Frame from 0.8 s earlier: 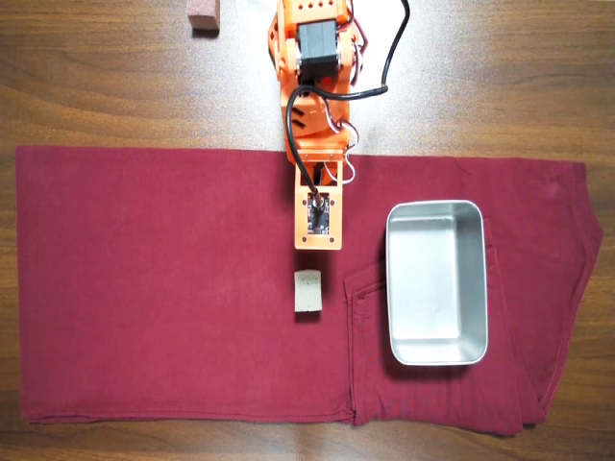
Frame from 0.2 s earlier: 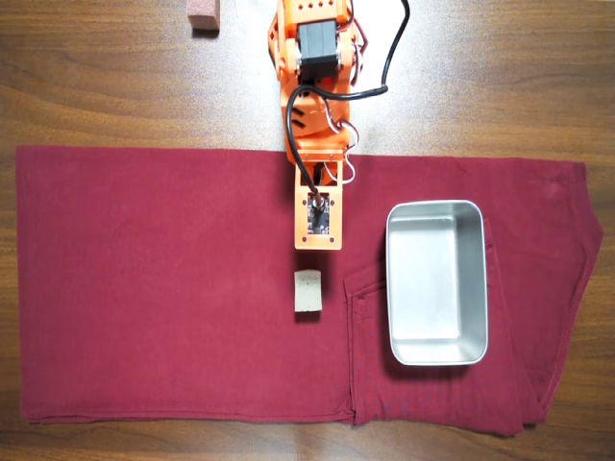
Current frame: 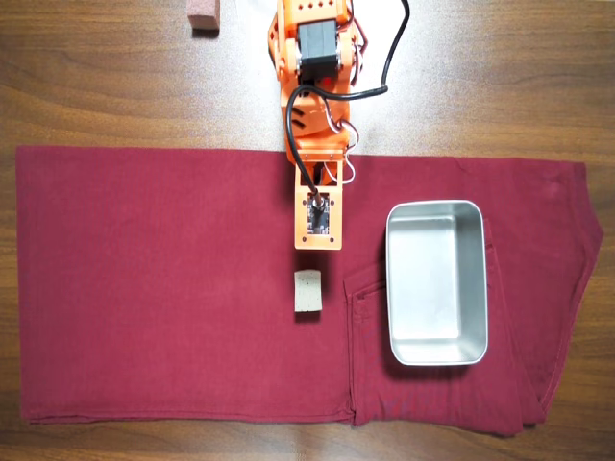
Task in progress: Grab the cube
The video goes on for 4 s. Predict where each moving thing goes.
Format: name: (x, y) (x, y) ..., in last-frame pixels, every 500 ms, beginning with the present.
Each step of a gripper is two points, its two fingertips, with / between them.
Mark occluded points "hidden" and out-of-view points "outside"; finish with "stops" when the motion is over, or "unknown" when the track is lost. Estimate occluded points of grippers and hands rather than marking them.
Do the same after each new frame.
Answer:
beige cube: (307, 290) (307, 290) (307, 290) hidden hidden hidden hidden hidden (413, 296)
orange gripper: (312, 211)/(321, 211) (313, 213)/(322, 213) (275, 271)/(332, 267) (286, 289)/(340, 287) (295, 293)/(321, 293) (425, 283)/(454, 276) (378, 258)/(399, 253) (331, 232)/(345, 231) (303, 217)/(312, 217)

